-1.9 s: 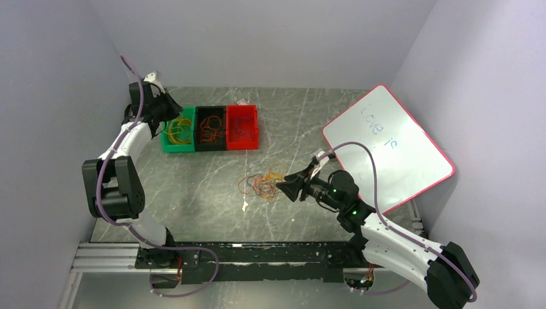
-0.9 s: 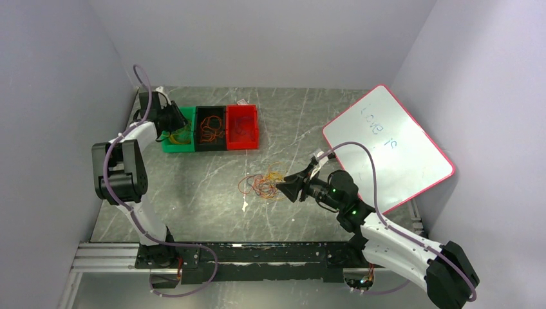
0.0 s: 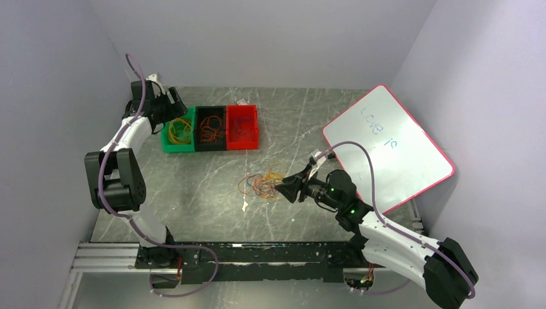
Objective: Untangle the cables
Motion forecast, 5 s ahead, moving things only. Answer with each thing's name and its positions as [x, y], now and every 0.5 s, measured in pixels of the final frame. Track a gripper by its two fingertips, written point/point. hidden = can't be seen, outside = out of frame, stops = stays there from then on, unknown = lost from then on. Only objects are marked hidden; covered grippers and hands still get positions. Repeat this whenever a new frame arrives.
robot's left gripper: [170, 116]/[187, 110] [170, 118]/[187, 112] [186, 127]/[198, 123] [186, 124]/[187, 124] [182, 122]/[182, 122] [188, 129]/[190, 129] [182, 123]/[190, 121] [178, 116]/[186, 114] [180, 120]/[186, 119] [180, 124]/[186, 123] [183, 132]/[185, 132]

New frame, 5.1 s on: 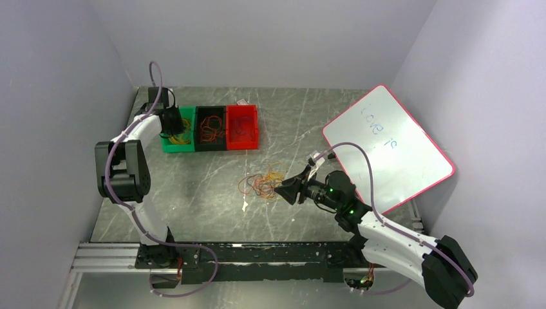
robot's left gripper: [183, 132]/[185, 131] [183, 129]/[183, 129] [177, 125]/[187, 123] [183, 136]/[188, 135] [186, 135]/[186, 135] [188, 134]/[189, 134] [184, 134]/[191, 133] [177, 117]/[188, 115] [187, 136]/[200, 135] [189, 149]/[202, 148] [190, 152]/[202, 152]
robot's right gripper: [275, 188]/[281, 182] [275, 189]/[281, 182] [275, 189]/[281, 183] [275, 190]/[282, 184] [275, 190]/[282, 183] [275, 190]/[282, 184] [275, 190]/[282, 184] [276, 188]/[283, 182] [281, 175]/[292, 171] [276, 170]/[286, 163] [277, 163]/[281, 159]

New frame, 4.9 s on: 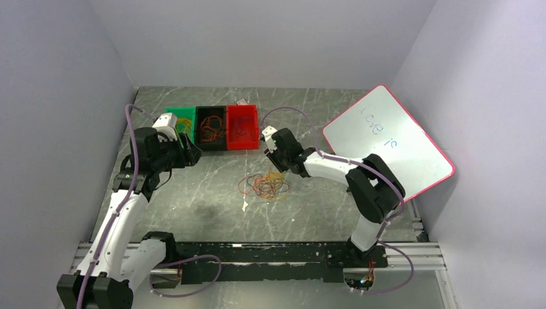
yellow cable: [272, 181] [271, 179] [270, 172] [270, 162] [271, 158] [271, 158] [270, 160] [270, 160] [270, 160] [273, 153] [277, 145]
robot's left gripper: [190, 152]/[202, 152] [193, 155]/[205, 154] [201, 150]/[214, 152] [231, 141]/[243, 149] [262, 139]/[271, 152] [275, 152]/[281, 162] [278, 159]/[279, 159] [279, 161]/[279, 161] [279, 162]/[280, 163] [277, 163]/[280, 168] [278, 176]/[280, 179]
robot's right gripper: [277, 164]/[282, 159] [279, 161]/[279, 161] [278, 155]/[278, 155] [278, 139]/[278, 139] [277, 138]/[277, 138] [274, 139]/[274, 139] [274, 141]/[276, 139] [272, 142]/[278, 136] [271, 137]/[274, 134] [274, 131]/[274, 131] [281, 120]/[281, 120]

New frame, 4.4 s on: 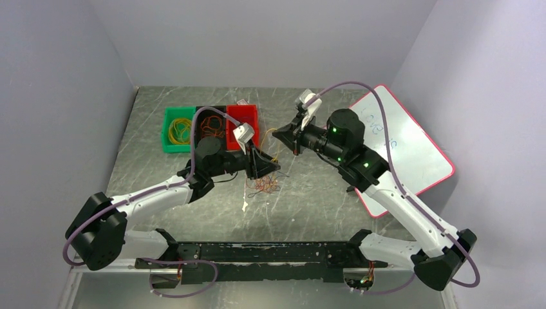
yellow cable: [272, 154] [276, 146] [280, 137] [285, 129] [296, 124] [305, 117] [323, 103] [349, 88] [346, 97] [311, 98] [296, 95]
orange cable: [265, 182] [266, 183] [267, 184] [267, 185] [269, 185] [267, 185] [271, 182] [280, 180] [301, 184] [299, 190] [299, 189]
dark purple cable: [266, 184] [269, 187] [271, 191] [273, 195] [271, 196] [267, 199] [269, 194] [275, 182] [308, 184] [308, 191] [306, 191]
robot's left gripper: [278, 162]/[280, 167] [278, 174]/[280, 177] [274, 185]/[275, 187] [270, 191]/[271, 192] [266, 193]/[269, 196] [261, 199]/[264, 202] [258, 199]/[263, 203] [258, 201]/[260, 203] [255, 196]/[259, 199] [263, 155]/[273, 166] [291, 156]/[299, 169]
robot's right gripper: [274, 132]/[274, 132] [280, 121]/[280, 121] [297, 107]/[297, 107] [313, 94]/[313, 94] [331, 84]/[331, 84] [344, 75]/[344, 75] [364, 60]/[364, 60] [409, 40]/[409, 40] [394, 41]/[394, 41] [338, 38]/[338, 38] [326, 38]/[326, 38]

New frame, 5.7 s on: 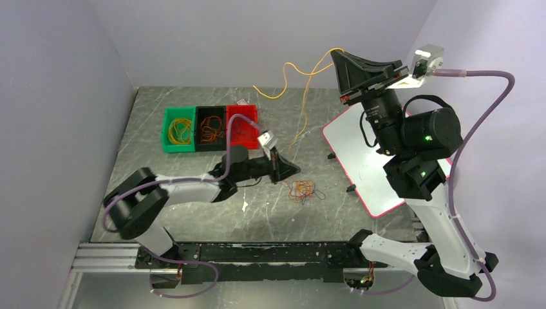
yellow cable: [297, 95] [288, 108] [282, 124] [279, 155] [280, 163] [276, 163] [270, 161] [263, 153] [254, 140] [248, 130] [248, 130]
orange cable: [299, 190] [280, 199] [265, 202] [265, 205] [266, 203] [266, 202] [266, 202] [266, 199] [267, 197] [270, 198] [265, 192]
dark purple cable: [307, 191] [285, 201] [270, 206] [269, 210] [269, 207] [269, 205] [269, 204] [269, 203] [270, 203] [273, 203] [266, 190]
robot's left gripper: [301, 169]/[301, 170] [273, 172]/[273, 173] [265, 174]/[265, 174] [262, 182]/[263, 182] [264, 173]/[264, 174] [265, 167]/[265, 167] [265, 165]/[266, 165] [266, 163]/[266, 163] [257, 125]/[258, 125] [248, 104]/[248, 105] [248, 106]/[248, 106]
robot's right gripper: [335, 49]/[335, 49] [318, 67]/[318, 67] [301, 93]/[301, 93] [290, 126]/[295, 124] [293, 141]/[304, 138] [267, 179]/[274, 173] [256, 182]/[263, 176] [254, 184]/[260, 180] [266, 198]/[269, 196] [272, 202]/[272, 202] [275, 194]/[276, 194]

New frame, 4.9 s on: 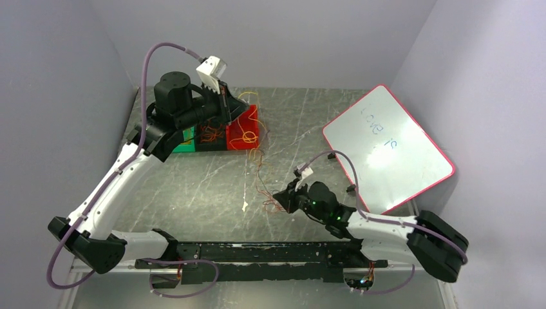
yellow cable: [248, 130] [248, 131] [249, 131] [248, 130] [245, 129] [248, 130] [241, 123] [230, 107] [223, 105] [213, 103] [179, 94]
orange cable: [269, 195] [247, 176] [245, 173] [245, 173] [245, 175] [249, 193] [271, 215] [276, 217] stops
dark purple cable: [270, 195] [249, 172] [248, 170] [248, 169] [247, 171] [257, 188] [278, 199] [282, 211] [276, 210] stops
robot's left gripper: [248, 105]/[249, 105] [250, 110]/[250, 110] [250, 111]/[251, 111] [251, 111]/[251, 112] [249, 111]/[249, 111] [243, 101]/[243, 102] [233, 82]/[234, 82] [212, 49]/[212, 49] [215, 59]/[216, 59] [201, 63]/[201, 64] [166, 48]/[167, 48]
robot's right gripper: [274, 195]/[274, 195] [274, 185]/[282, 178] [253, 169]/[262, 158] [241, 152]/[251, 143] [238, 143]/[238, 143] [255, 163]/[255, 163] [282, 185]/[282, 185] [293, 199]/[293, 199] [286, 193]/[291, 192] [283, 185]/[294, 181] [281, 188]/[294, 182]

